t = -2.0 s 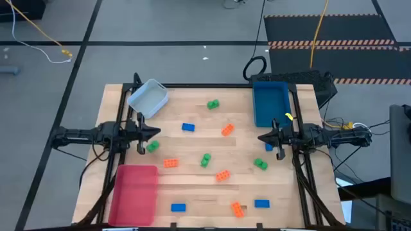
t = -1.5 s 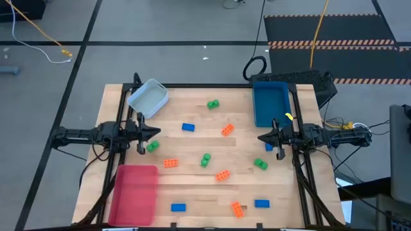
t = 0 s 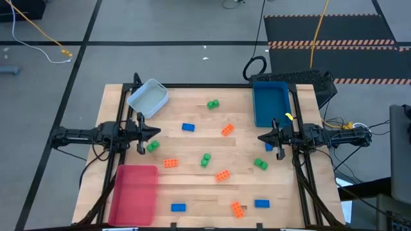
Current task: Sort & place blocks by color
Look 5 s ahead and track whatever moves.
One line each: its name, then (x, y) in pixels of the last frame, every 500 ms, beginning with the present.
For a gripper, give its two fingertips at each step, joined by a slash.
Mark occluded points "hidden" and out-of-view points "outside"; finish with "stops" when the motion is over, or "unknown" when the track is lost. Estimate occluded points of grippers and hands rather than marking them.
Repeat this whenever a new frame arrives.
robot's left gripper: (161, 130)/(161, 131) (161, 130)/(161, 131) (160, 128)/(160, 129) (159, 122)/(159, 123) (158, 118)/(159, 120) (157, 125)/(158, 128) (168, 122)/(171, 128) (149, 138)/(156, 150) (146, 142)/(154, 150) (148, 145)/(156, 152) (153, 145)/(156, 149)

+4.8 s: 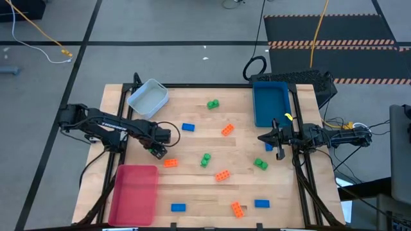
green block: (152, 147) hidden hidden hidden (142, 96) (146, 99) stops
robot's left gripper: (151, 144)/(157, 150) (156, 143)/(160, 147) (158, 109)/(162, 112) (140, 93)/(145, 95) (139, 95)/(147, 98) (142, 95)/(153, 100) (177, 96)/(182, 102) (204, 116)/(206, 123) (202, 122)/(204, 130) (202, 121)/(203, 129) (201, 130)/(202, 138)
robot's right gripper: (257, 139)/(257, 139) (257, 139)/(257, 139) (257, 139)/(257, 139) (257, 139)/(257, 139) (257, 139)/(257, 139) (257, 139)/(257, 139) (258, 138)/(258, 138) (258, 138)/(258, 138) (259, 135)/(259, 133) (250, 131)/(251, 122) (232, 130)/(233, 122)

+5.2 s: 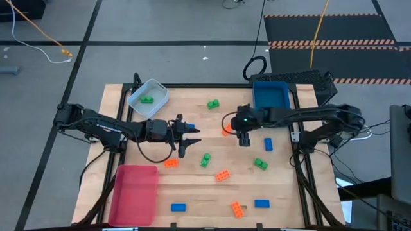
orange block: (227, 130) (227, 130) (228, 130) (229, 130) hidden (258, 103) hidden (267, 114) (267, 114) (266, 114) hidden
robot's left gripper: (201, 131)/(201, 139) (200, 131)/(201, 139) (200, 131)/(201, 139) (199, 132)/(200, 139) (199, 133)/(200, 141) (199, 132)/(201, 139) (200, 133)/(201, 141) (200, 133)/(201, 141) (197, 132)/(199, 139) (195, 123)/(198, 129) (190, 118)/(193, 125)
robot's right gripper: (231, 133)/(230, 125) (229, 134)/(227, 126) (227, 135)/(225, 125) (228, 135)/(227, 128) (233, 123)/(233, 118) (258, 106)/(260, 102) (268, 112)/(271, 108) (264, 111)/(273, 103) (259, 104)/(269, 96) (239, 104)/(246, 94) (233, 113)/(238, 100)

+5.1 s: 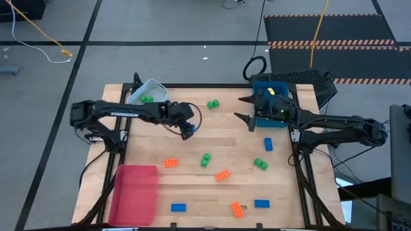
blue block: (188, 127) (188, 127) hidden hidden hidden (173, 151) hidden (141, 182) stops
robot's left gripper: (188, 119)/(191, 126) (186, 116)/(189, 127) (186, 121)/(188, 132) (189, 122)/(191, 129) (184, 128)/(185, 130) (175, 144)/(177, 147) (146, 173)/(147, 177) (133, 174)/(134, 181) (135, 162)/(139, 177) (163, 149)/(165, 159) (171, 146)/(172, 157)

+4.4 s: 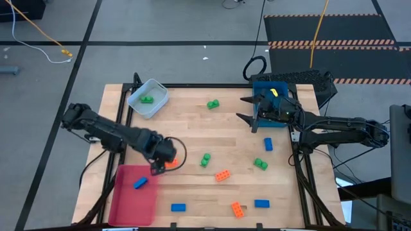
orange block: (171, 163) (171, 163) (171, 163) (171, 163) (171, 163) (173, 159) (177, 151) (204, 131) (232, 111) (240, 107) (242, 109)
robot's left gripper: (158, 151)/(161, 162) (172, 145)/(172, 156) (171, 149)/(172, 160) (172, 152)/(173, 162) (170, 156)/(171, 167) (171, 156)/(171, 164) (180, 149)/(180, 152) (222, 115)/(223, 119) (237, 107)/(238, 111) (244, 107)/(245, 111) (245, 110)/(246, 114)

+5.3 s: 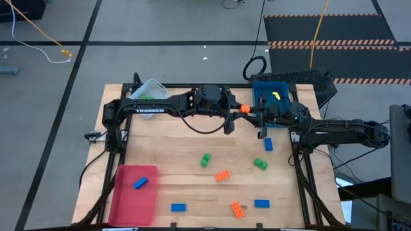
orange block: hidden hidden (266, 114) (270, 120) stops
orange block: (244, 109) (245, 102) (262, 90) (260, 93) stops
robot's left gripper: (247, 108)/(247, 114) (237, 96)/(239, 105) (229, 105)/(231, 113) (230, 109)/(232, 117) (219, 103)/(223, 111) (207, 98)/(211, 105) (209, 95)/(213, 102) (208, 93)/(215, 101) (208, 96)/(213, 103) (207, 101)/(212, 108) (208, 100)/(213, 107)
robot's right gripper: (241, 113)/(242, 109) (243, 104)/(244, 101) (260, 93)/(263, 91) (261, 93)/(268, 90) (253, 95)/(261, 89) (245, 101)/(251, 92) (244, 98)/(251, 89) stops

